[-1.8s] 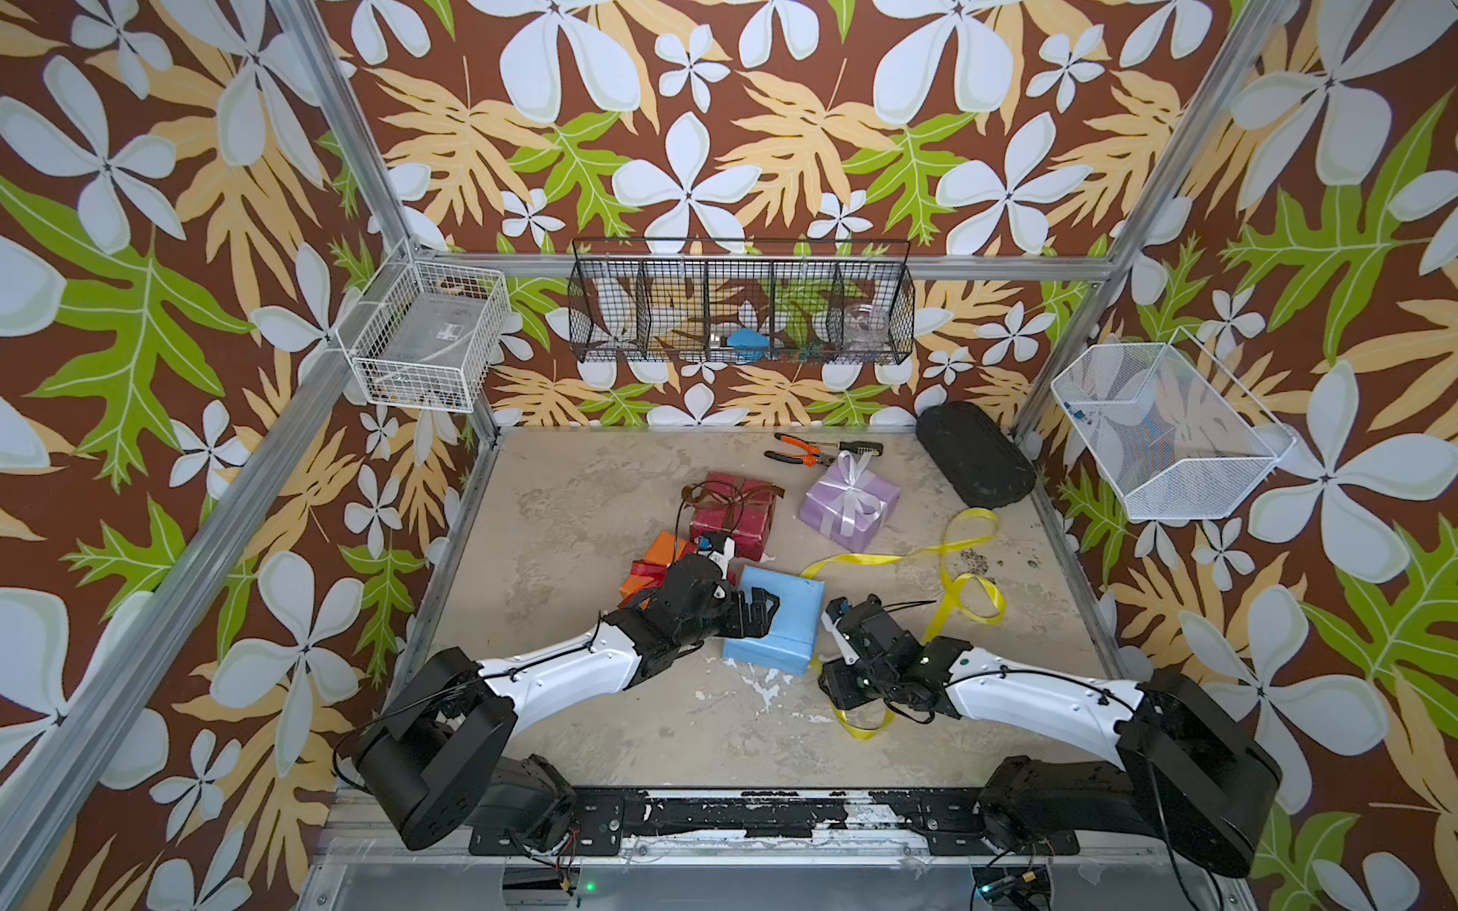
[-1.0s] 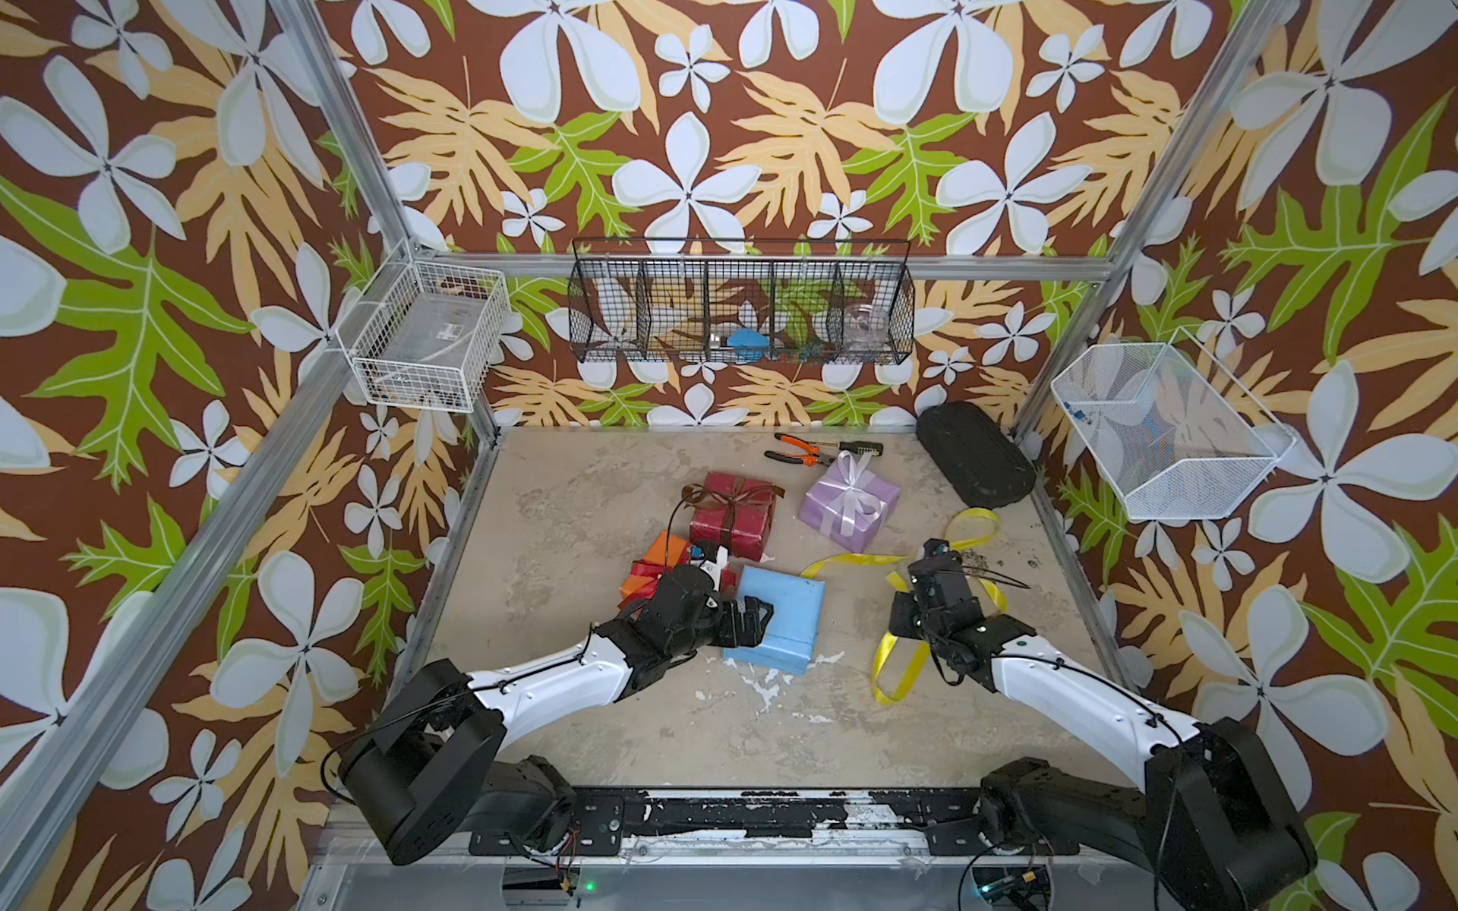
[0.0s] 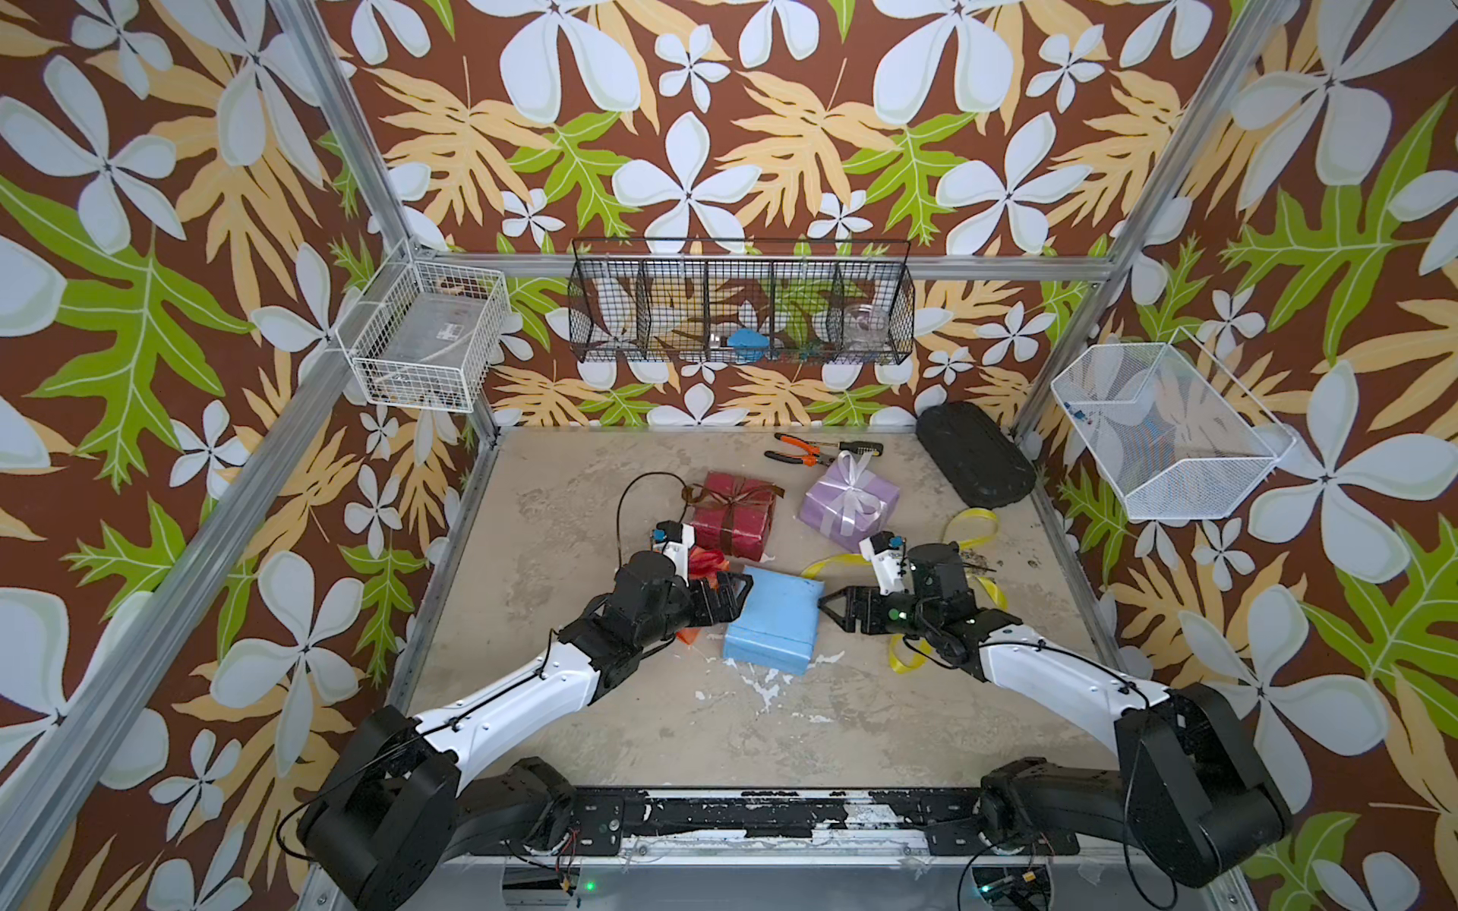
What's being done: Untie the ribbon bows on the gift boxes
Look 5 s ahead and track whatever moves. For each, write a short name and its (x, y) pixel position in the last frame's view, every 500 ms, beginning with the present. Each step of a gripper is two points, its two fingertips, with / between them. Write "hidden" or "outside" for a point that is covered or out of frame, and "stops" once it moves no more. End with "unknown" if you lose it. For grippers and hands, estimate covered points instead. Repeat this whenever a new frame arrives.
light blue gift box: (772, 617) (730, 629) (707, 630) (680, 637) (624, 661) (601, 672) stops
orange gift box: (670, 581) (665, 580) (658, 576) (649, 569) (637, 566) (631, 565) (631, 565) (631, 565) (631, 565) (643, 566) (693, 574)
red ribbon: (674, 572) (669, 567) (663, 562) (651, 557) (639, 556) (634, 556) (633, 556) (633, 556) (633, 556) (645, 558) (696, 567)
robot's left gripper: (707, 586)/(751, 581) (680, 581)/(724, 571) (679, 584)/(723, 574) (622, 568)/(664, 545) (596, 555)/(636, 526) (577, 555)/(617, 523) (567, 541)/(606, 509) (565, 542)/(604, 509) (565, 543)/(604, 510) (587, 557)/(622, 526) (644, 567)/(677, 544)
robot's right gripper: (819, 603)/(848, 603) (758, 648)/(770, 644) (729, 638)/(748, 626) (723, 635)/(747, 619) (638, 657)/(657, 639) (687, 597)/(716, 579) (751, 569)/(790, 553) (791, 569)/(817, 563) (874, 570)/(876, 570) (896, 540)/(944, 553) (845, 544)/(895, 548)

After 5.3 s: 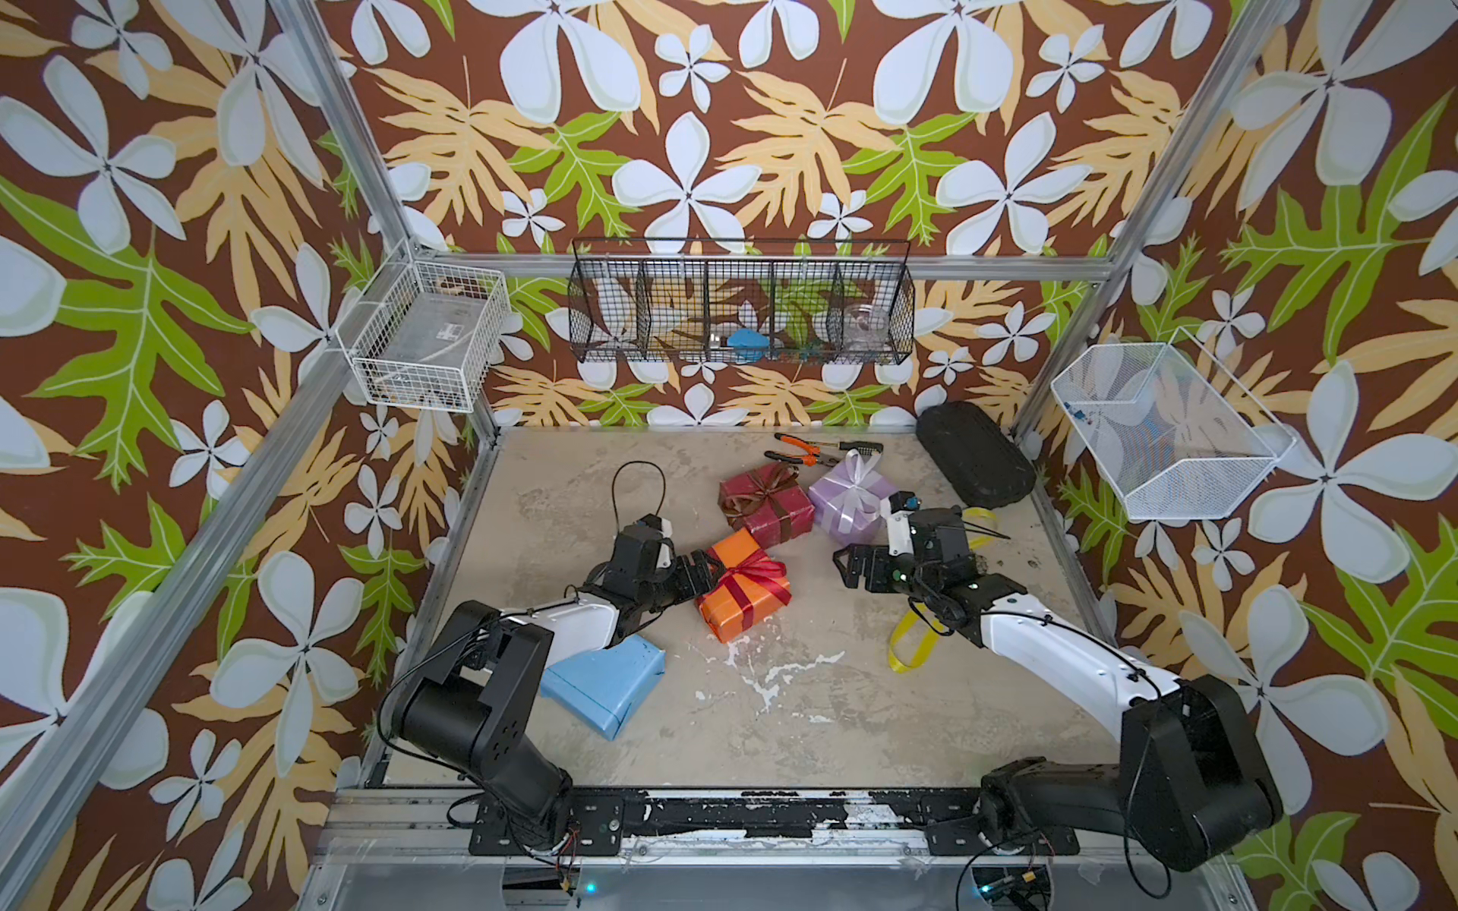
orange gift box: (736, 585) (777, 610) stops
red ribbon: (738, 576) (777, 604) stops
robot's left gripper: (687, 583)/(722, 568) (714, 585)/(754, 572) (704, 597)/(746, 587) (705, 611)/(746, 601) (706, 610)/(747, 600) (708, 616)/(746, 607) stops
robot's right gripper: (835, 557)/(882, 559) (822, 592)/(854, 590) (815, 624)/(840, 618) (809, 628)/(831, 623) (808, 644)/(827, 641) (807, 636)/(818, 634) (804, 623)/(818, 620) (804, 620)/(823, 618) (804, 601)/(823, 602) (807, 595)/(819, 596) (811, 597)/(812, 597)

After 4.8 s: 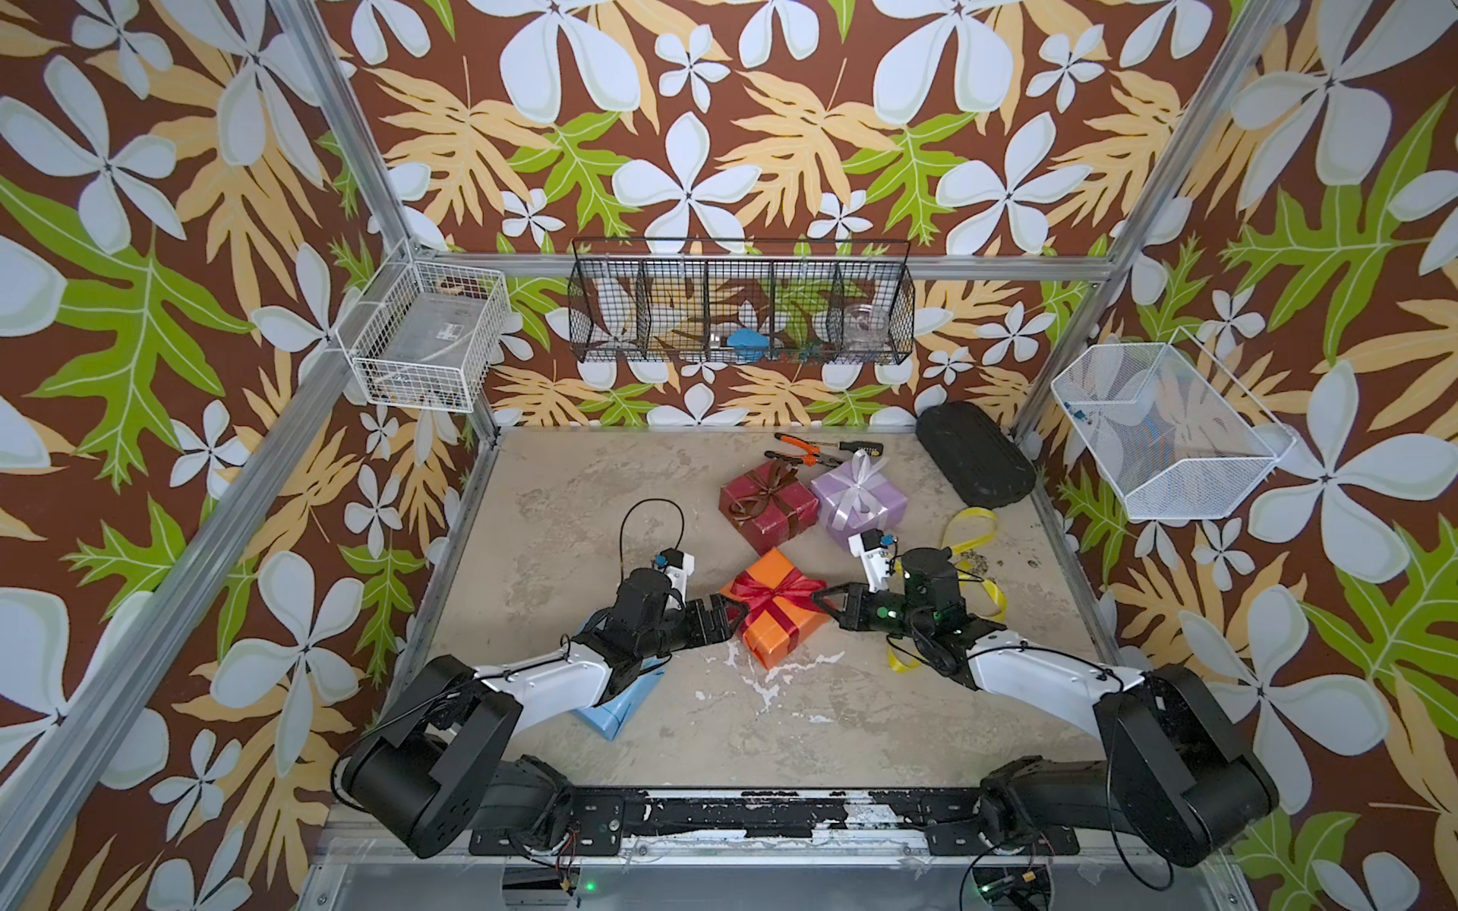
robot's left gripper: (710, 619)/(747, 610) (709, 629)/(745, 619) (719, 613)/(747, 606) (733, 604)/(735, 604) (717, 598)/(719, 597) (696, 590)/(697, 590) (670, 577)/(671, 576) (642, 577)/(654, 570) (645, 581)/(682, 562) (698, 548)/(735, 537) (724, 588)/(757, 579)
robot's right gripper: (813, 597)/(813, 597) (811, 598)/(812, 598) (812, 596)/(813, 596) (813, 598)/(814, 598) (827, 592)/(828, 592) (877, 581)/(878, 582) (932, 573)/(933, 573) (928, 570)/(932, 573) (868, 575)/(910, 584) (802, 633)/(831, 632) (787, 601)/(807, 605)

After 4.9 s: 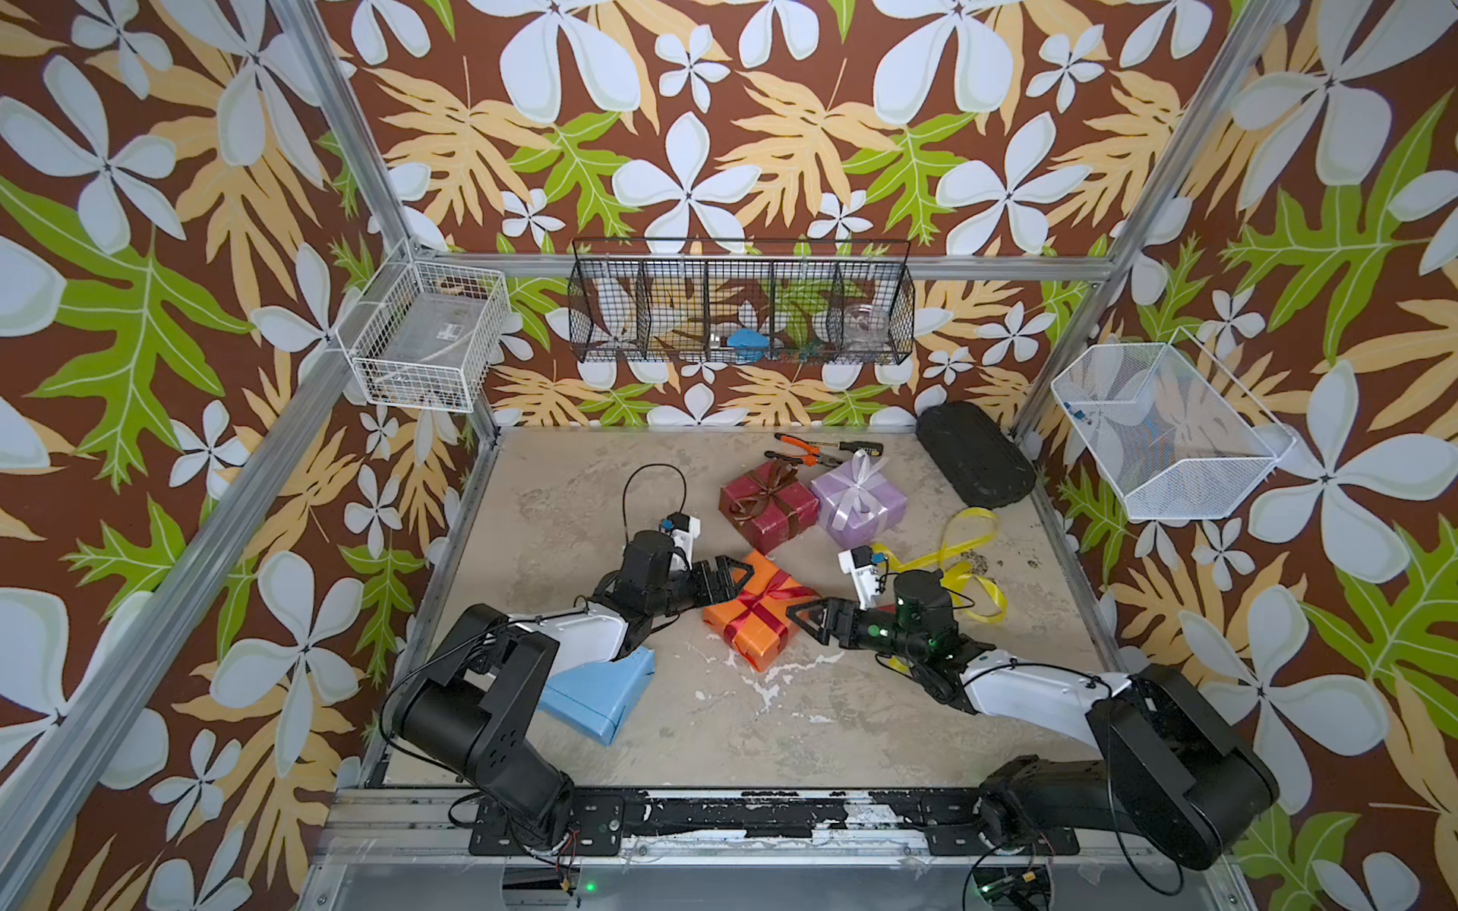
red ribbon: (759, 604) (777, 613) (773, 616) (767, 617) (758, 617) (758, 619) (758, 619) (754, 620) (749, 624) (741, 622) (739, 655)
robot's left gripper: (718, 580)/(752, 571) (738, 616)/(767, 607) (718, 576)/(759, 573) (720, 586)/(756, 584) (721, 588)/(757, 586) (721, 589)/(757, 587) (724, 591)/(760, 589) (722, 589)/(758, 586) (722, 593)/(759, 590) (724, 593)/(760, 590) (706, 570)/(746, 564)
robot's right gripper: (788, 611)/(809, 614) (795, 566)/(815, 572) (783, 604)/(802, 603) (766, 607)/(779, 607) (756, 602)/(758, 606) (761, 591)/(765, 592) (755, 616)/(768, 614) (741, 617)/(748, 615) (744, 622)/(746, 622) (735, 618)/(734, 615) (710, 648)/(715, 640)

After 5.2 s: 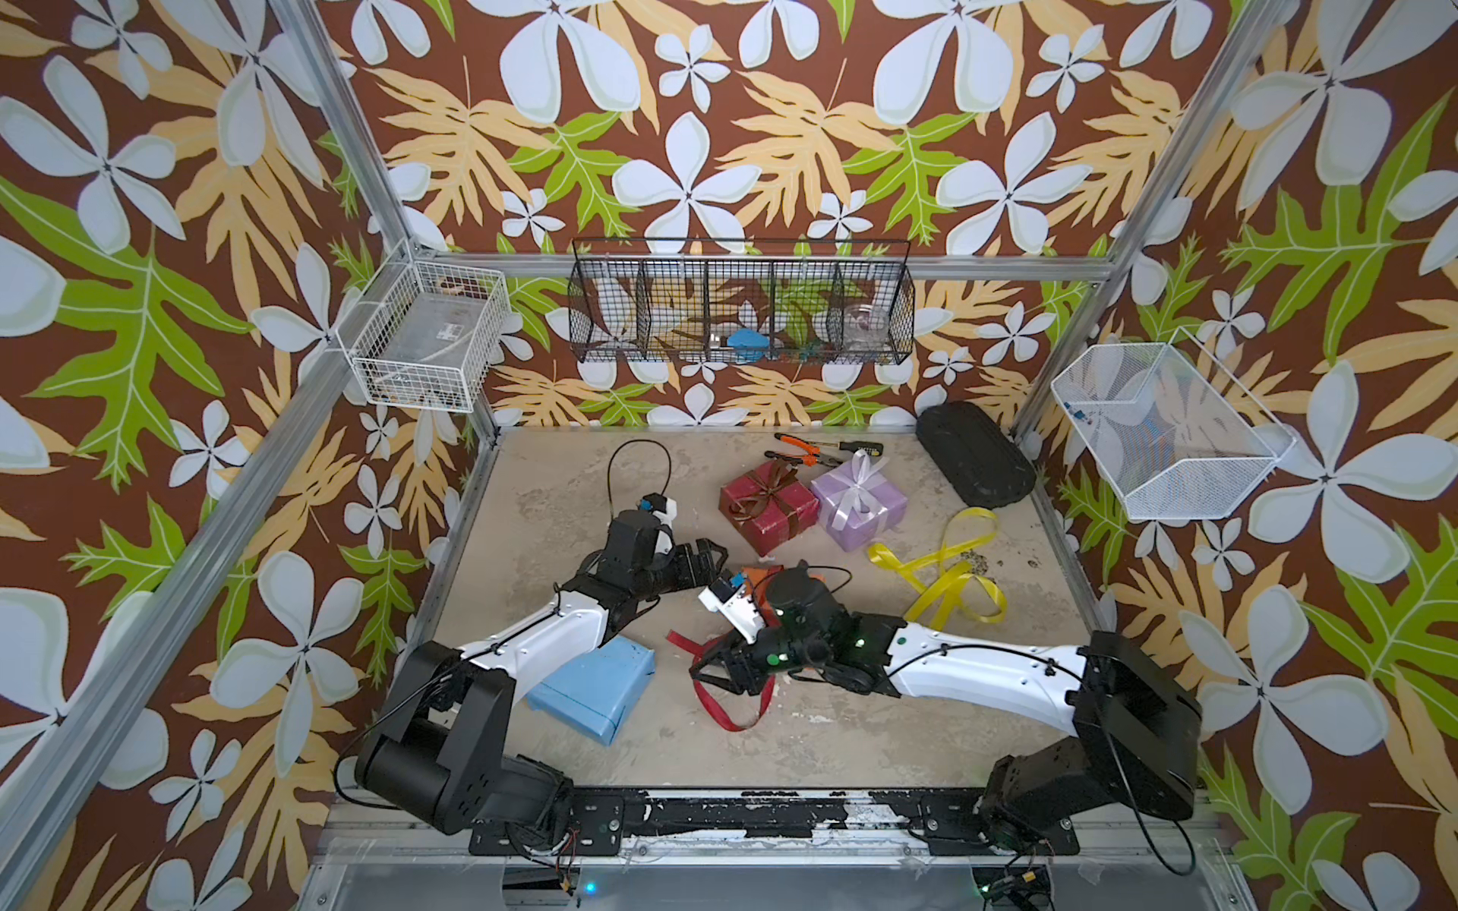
red ribbon: (738, 667) (738, 672) (738, 672) (746, 669) (749, 666) (748, 664) (747, 661) (753, 660) (760, 660) stops
robot's left gripper: (686, 563)/(727, 554) (678, 569)/(720, 560) (695, 586)/(734, 581) (732, 621)/(772, 629) (748, 620)/(753, 622) (707, 557)/(713, 557) (715, 521)/(767, 528) (761, 539)/(801, 547) (766, 556)/(802, 565) (755, 607)/(791, 612) (741, 614)/(781, 618)
robot's right gripper: (691, 673)/(702, 659) (680, 707)/(696, 680) (745, 655)/(772, 631) (801, 612)/(838, 598) (803, 619)/(839, 607) (798, 620)/(836, 606) (793, 647)/(823, 635) (779, 674)/(801, 670) (801, 643)/(824, 647) (813, 602)/(835, 611) (805, 589)/(827, 595)

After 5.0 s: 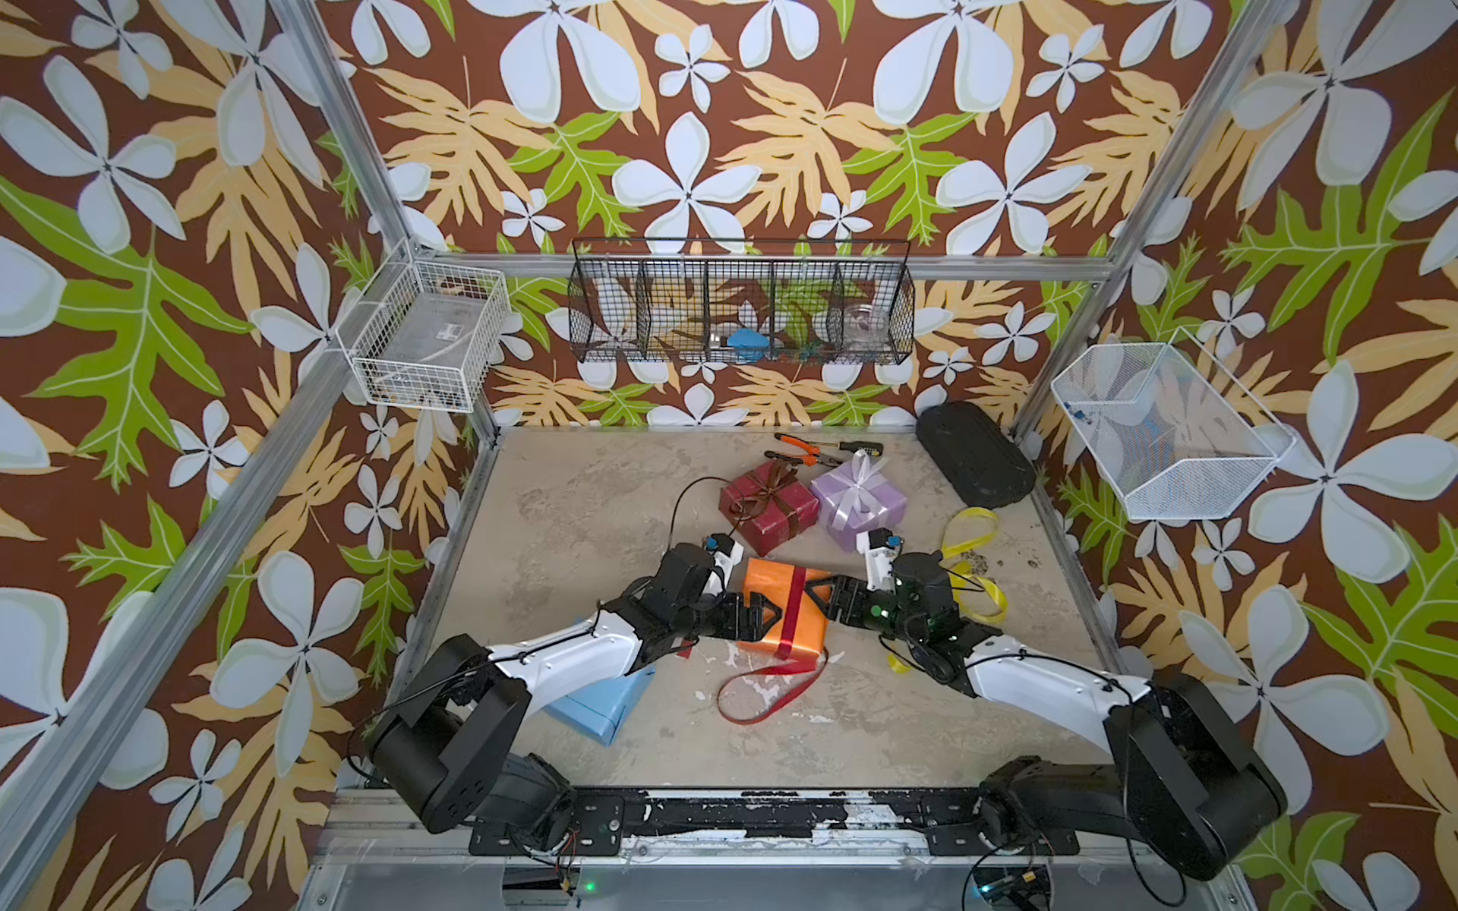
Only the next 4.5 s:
robot's left gripper: (740, 610)/(780, 614) (721, 596)/(764, 600) (724, 598)/(760, 601) (725, 598)/(760, 602) (725, 598)/(760, 602) (727, 598)/(762, 602) (728, 598)/(764, 603) (727, 600)/(765, 604) (715, 608)/(754, 613) (729, 643)/(763, 648)
robot's right gripper: (805, 586)/(828, 592) (808, 590)/(829, 592) (782, 598)/(796, 601) (765, 594)/(775, 599) (776, 596)/(776, 596) (774, 586)/(775, 586) (782, 594)/(787, 601) (782, 590)/(791, 596) (767, 582)/(775, 587) (768, 585)/(775, 589)

